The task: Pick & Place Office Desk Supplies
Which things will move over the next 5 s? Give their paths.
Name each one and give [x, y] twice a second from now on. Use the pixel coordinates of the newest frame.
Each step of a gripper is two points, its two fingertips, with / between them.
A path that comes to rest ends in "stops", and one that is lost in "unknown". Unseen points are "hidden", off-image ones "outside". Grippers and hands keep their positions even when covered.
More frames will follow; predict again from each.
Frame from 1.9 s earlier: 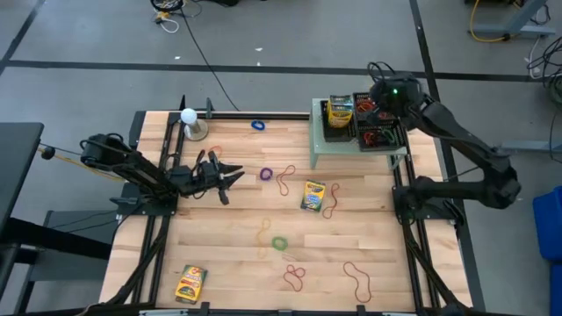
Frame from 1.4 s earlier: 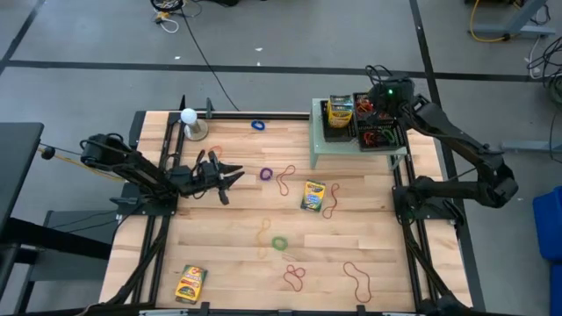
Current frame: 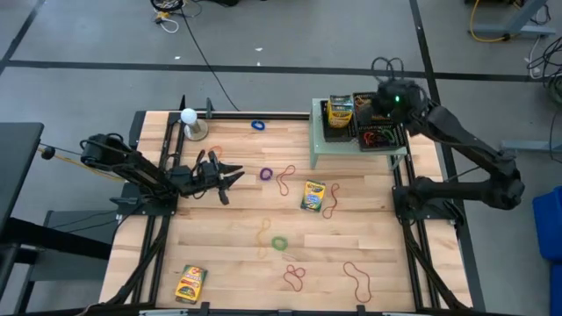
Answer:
green hair tie: [279, 243] [279, 243] [279, 243] [279, 243] [279, 243] [279, 243] [279, 243] [279, 243] [279, 243] [280, 241] [284, 205]
robot's right gripper: [370, 95]/[372, 94] [351, 146]/[351, 146] [334, 181]/[334, 181] [305, 198]/[305, 198] [287, 235]/[287, 232] [279, 240]/[280, 229] [283, 235]/[284, 224] [281, 241]/[281, 229] [278, 243]/[278, 235] [278, 236]/[278, 235] [283, 200]/[284, 199]

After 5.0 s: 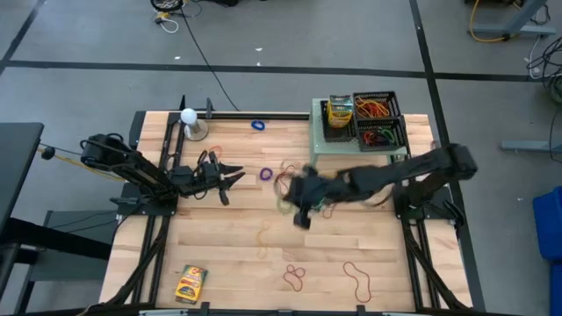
green hair tie: [284, 205] [343, 120] hidden hidden [380, 136] stops
robot's left gripper: [243, 168]/[245, 173] [243, 168]/[245, 173] [243, 168]/[245, 173] [244, 169]/[245, 174] [244, 169]/[245, 174] [244, 169]/[245, 175] [246, 166]/[248, 172] [268, 157]/[269, 158] [262, 192]/[262, 194] [269, 216]/[273, 224] [291, 257]/[290, 267]
robot's right gripper: [283, 200]/[284, 199] [337, 119]/[338, 118] [390, 93]/[391, 93] [385, 103]/[387, 103] [384, 125]/[386, 124] [383, 124]/[391, 118] [375, 139]/[378, 136] [350, 159]/[351, 159] [341, 177]/[341, 177] [341, 184]/[341, 183] [341, 187]/[341, 186]

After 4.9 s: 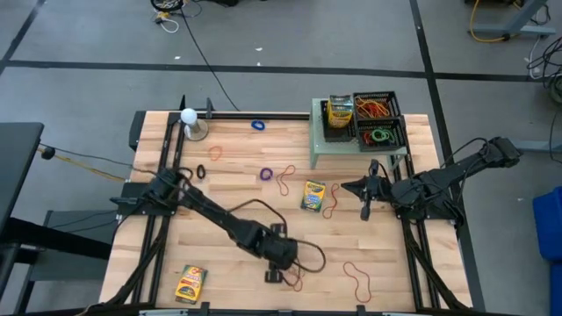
red rubber band: [294, 276] hidden hidden [294, 222] [299, 200] [301, 188] [303, 184] [303, 185] [301, 186] [304, 189] [313, 180]
robot's left gripper: [287, 252]/[287, 261] [292, 270]/[292, 277] [288, 244]/[288, 245] [295, 218]/[295, 218] [295, 198]/[295, 198] [296, 183]/[296, 183] [297, 179]/[297, 179] [299, 182]/[299, 182] [299, 185]/[299, 186] [278, 178]/[279, 186] [276, 182]/[276, 189]
robot's right gripper: [341, 186]/[341, 185] [341, 190]/[341, 189] [341, 190]/[342, 189] [339, 191]/[339, 190] [326, 202]/[326, 201] [321, 193]/[324, 186] [317, 190]/[322, 180] [305, 189]/[310, 178] [304, 183]/[304, 182] [307, 187]/[307, 187] [308, 185]/[308, 185]

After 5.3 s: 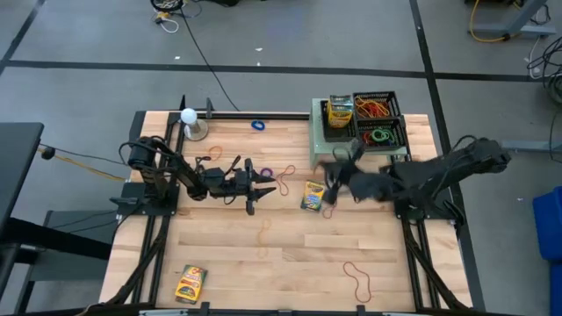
red rubber band: [317, 168] [354, 118] [371, 108] [374, 110] [377, 112] [377, 111] [369, 115] [335, 164] [331, 182] stops
robot's left gripper: [275, 180]/[276, 188] [275, 180]/[276, 188] [275, 180]/[276, 188] [276, 181]/[276, 189] [275, 180]/[276, 188] [276, 182]/[276, 189] [276, 182]/[276, 190] [281, 180]/[282, 187] [281, 196]/[281, 197] [276, 203]/[276, 204] [274, 210]/[274, 210]
robot's right gripper: [318, 162]/[318, 162] [371, 101]/[371, 101] [385, 101]/[385, 101] [379, 92]/[379, 92] [375, 99]/[381, 96] [382, 88]/[395, 83] [368, 115]/[369, 114] [335, 160]/[336, 160] [329, 183]/[329, 182] stops

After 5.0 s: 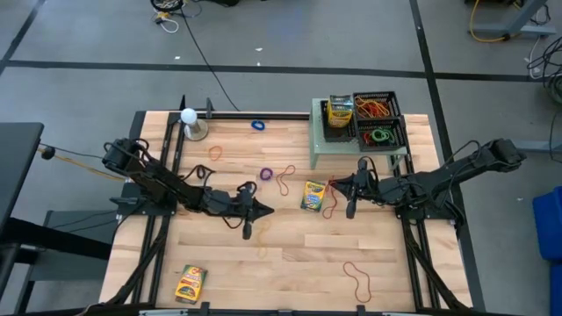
red rubber band: [330, 185] [329, 181] [337, 165] [369, 134] [371, 120] [370, 117] [372, 115] [374, 113] stops
robot's left gripper: [274, 210]/[274, 210] [267, 211]/[267, 212] [264, 201]/[264, 202] [264, 200]/[264, 200] [263, 171]/[263, 171] stops
robot's right gripper: [329, 183]/[329, 182] [328, 179]/[328, 178] [336, 157]/[336, 157] [380, 102]/[380, 102] [383, 97]/[383, 96] [386, 94]/[386, 94] [382, 93]/[382, 93] [379, 94]/[380, 94] [373, 98]/[386, 95] [374, 89]/[387, 90] [379, 80]/[393, 82]

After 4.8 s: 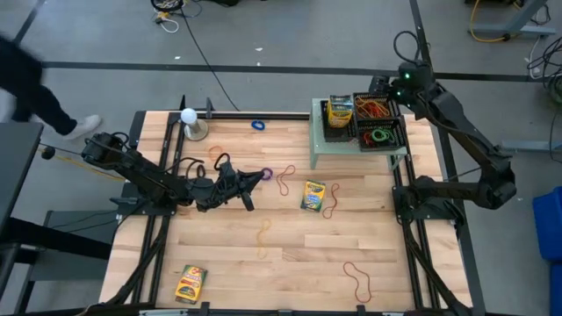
robot's right gripper: [380, 79]/[393, 81] [372, 91]/[385, 94] [369, 85]/[377, 93] [367, 85]/[378, 93] [358, 113]/[359, 113] [341, 154]/[342, 153] [340, 173]/[340, 173] [337, 178]/[337, 177] stops

